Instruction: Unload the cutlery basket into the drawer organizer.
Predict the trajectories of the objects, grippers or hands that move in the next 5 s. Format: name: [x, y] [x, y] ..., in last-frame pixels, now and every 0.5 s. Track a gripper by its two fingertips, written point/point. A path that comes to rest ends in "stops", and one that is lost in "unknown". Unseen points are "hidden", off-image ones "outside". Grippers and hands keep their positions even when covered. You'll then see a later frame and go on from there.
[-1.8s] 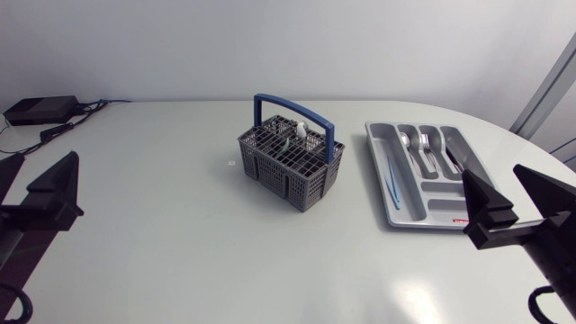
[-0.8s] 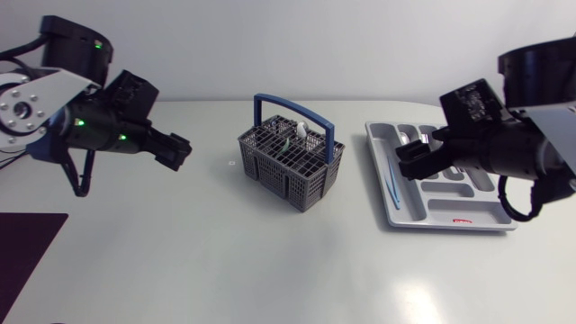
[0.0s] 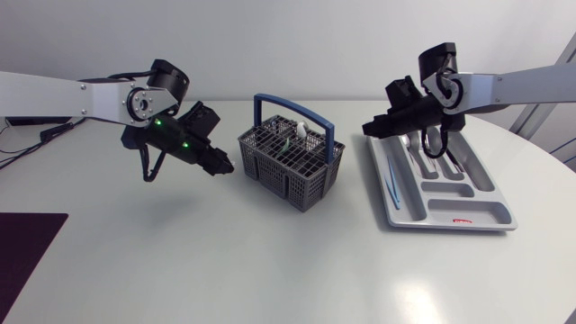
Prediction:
light green plastic spoon: [286, 157] [286, 157] hidden hidden hidden hidden hidden hidden [274, 139] [289, 151] [326, 190]
robot's left gripper: [226, 171]/[233, 176] [240, 151]/[257, 161] [265, 153]/[291, 167] [275, 145]/[299, 156] [282, 150]/[294, 156] [283, 143]/[290, 146] [285, 148]/[287, 148] [283, 131]/[283, 131] [285, 133]/[286, 134] [293, 159]/[293, 160] [329, 182]/[329, 183]
robot's right gripper: [366, 134]/[367, 134] [361, 148]/[366, 147] [357, 151]/[374, 147] [369, 149]/[387, 144] [371, 155]/[389, 149] [371, 156]/[389, 150] [371, 162]/[390, 155] [372, 165]/[390, 158] [378, 167]/[397, 157] [385, 194]/[399, 167] [382, 212]/[384, 170]

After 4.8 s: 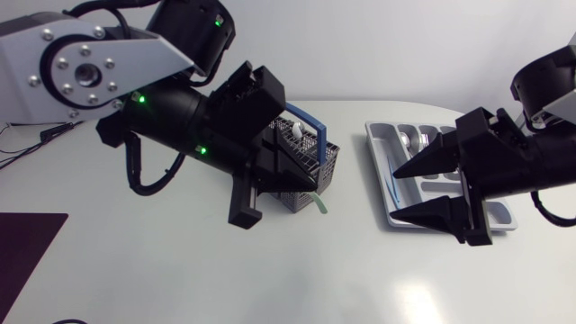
light green plastic spoon: [311, 193] [347, 185] [348, 184] [349, 188] [357, 175] [366, 148] [362, 144] [358, 141] [359, 141] [359, 145] [345, 143]
robot's left gripper: [314, 195]/[314, 197] [348, 182]/[348, 183] [351, 179]/[351, 179] [336, 158]/[342, 170] [309, 121]/[339, 129] [309, 147]/[346, 139] [321, 138]/[357, 122] [338, 146]/[363, 136] [342, 152]/[351, 148] [343, 152]/[345, 151] [331, 141]/[332, 141]
robot's right gripper: [388, 219]/[392, 178] [357, 205]/[361, 170] [353, 212]/[353, 203] [353, 203]/[353, 203] [368, 195]/[368, 194] [389, 156]/[389, 156] [384, 153]/[385, 153] [379, 150]/[379, 150] [379, 150]/[379, 149] [378, 155]/[378, 155] [384, 182]/[409, 152]

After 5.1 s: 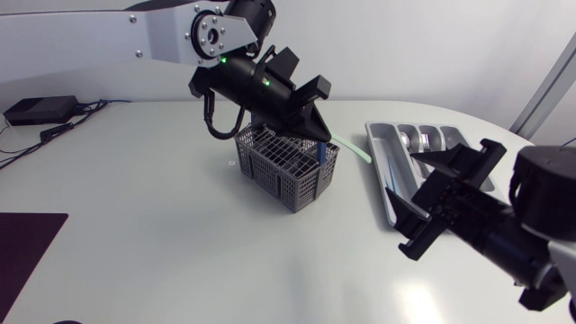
light green plastic spoon: [342, 142] [359, 174] [359, 178] [359, 180] [418, 179] [452, 205] [464, 202] [458, 221] stops
robot's left gripper: [328, 146]/[329, 145] [342, 175]/[343, 175] [343, 182]/[344, 182] [333, 179]/[353, 185] [298, 143]/[333, 146] [295, 137]/[331, 142] [295, 139]/[330, 144] [285, 148]/[319, 154] [233, 133]/[265, 137] [222, 165]/[227, 166] [239, 175]/[240, 175]
robot's right gripper: [385, 191]/[411, 157] [362, 195]/[378, 162] [356, 191]/[359, 185] [356, 190]/[358, 187] [414, 193]/[416, 189] [453, 215]/[453, 212] [467, 212]/[467, 209] [466, 224]/[465, 204] [454, 181]/[463, 145] [371, 150]/[372, 148] [340, 150]/[340, 150]

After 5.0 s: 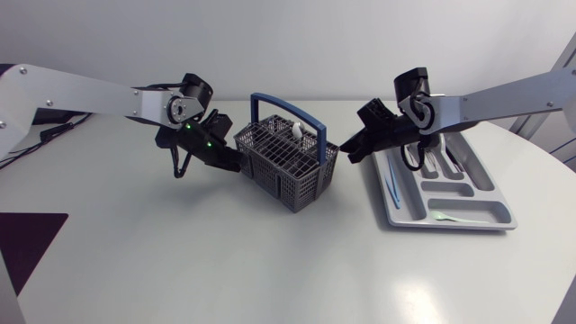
gray cutlery basket with blue handle: [287, 158] [279, 167] [257, 176] [252, 178] stops
small metal teaspoon: [274, 134] hidden [268, 147] [268, 147] [267, 147] [267, 147] [267, 147] [271, 150] [282, 163] [285, 169] [287, 172]
large metal spoon: [297, 146] [293, 153] [277, 168] [274, 171] [273, 171] [273, 171] [273, 171] [272, 175] [261, 186] [257, 188] [255, 187]
robot's left gripper: [239, 175]/[240, 175] [233, 164]/[234, 164] [208, 151]/[209, 151] [231, 162]/[232, 162] [234, 186]/[235, 186] [201, 191]/[202, 191] [214, 245]/[214, 246] [212, 221]/[212, 221] [201, 207]/[202, 207] [206, 176]/[206, 176] [156, 149]/[171, 160]
robot's right gripper: [340, 150]/[340, 150] [318, 169]/[318, 169] [329, 169]/[329, 169] [342, 162]/[342, 162] [342, 162]/[342, 162] [316, 139]/[316, 139] [288, 127]/[288, 127] [282, 137]/[282, 137] [297, 162]/[297, 162] [303, 182]/[303, 182] [324, 157]/[336, 142]

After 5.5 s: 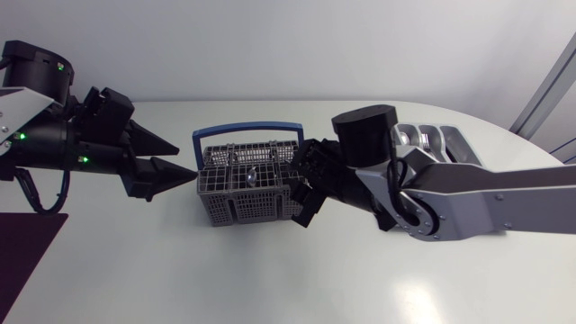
small metal teaspoon: [288, 176] [288, 176] [288, 176] hidden hidden hidden hidden hidden hidden [294, 139] [330, 147]
robot's left gripper: [181, 158]/[198, 185] [239, 160]/[253, 202] [274, 147]/[277, 187] [292, 153]/[288, 178] [291, 161]/[286, 179] [293, 165]/[292, 169] [294, 164]/[294, 164] [293, 150]/[293, 150] [286, 134]/[286, 134] [272, 126]/[272, 126] [309, 119]/[309, 119]
robot's right gripper: [288, 180]/[301, 160] [310, 181]/[325, 159] [336, 193]/[352, 170] [344, 193]/[360, 171] [348, 202]/[363, 180] [348, 204]/[363, 183] [349, 205]/[364, 184] [349, 206]/[364, 185] [351, 202]/[367, 180] [357, 191]/[375, 169] [355, 181]/[377, 159]

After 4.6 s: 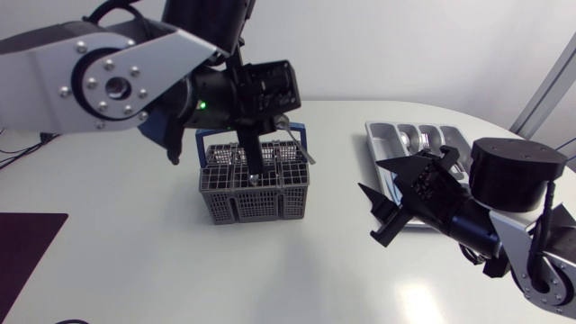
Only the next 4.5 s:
small metal teaspoon: [294, 139] [336, 151] [354, 164] [354, 165] [354, 166] [386, 169] [425, 175] [455, 193] [455, 198] [415, 184]
robot's left gripper: [278, 122]/[278, 122] [312, 120]/[312, 120] [327, 145]/[327, 145] [326, 146]/[326, 146] [327, 149]/[328, 151] [312, 124]/[335, 160] [261, 92]/[287, 132] [246, 123]/[263, 165] [252, 135]/[266, 177] [339, 143]/[349, 199]
robot's right gripper: [358, 187]/[377, 165] [352, 175]/[374, 152] [335, 173]/[356, 150] [343, 166]/[348, 160] [344, 170]/[345, 169] [352, 174]/[353, 173] [421, 194]/[421, 194] [454, 201]/[454, 201] [463, 213]/[463, 213] [414, 201]/[414, 201]

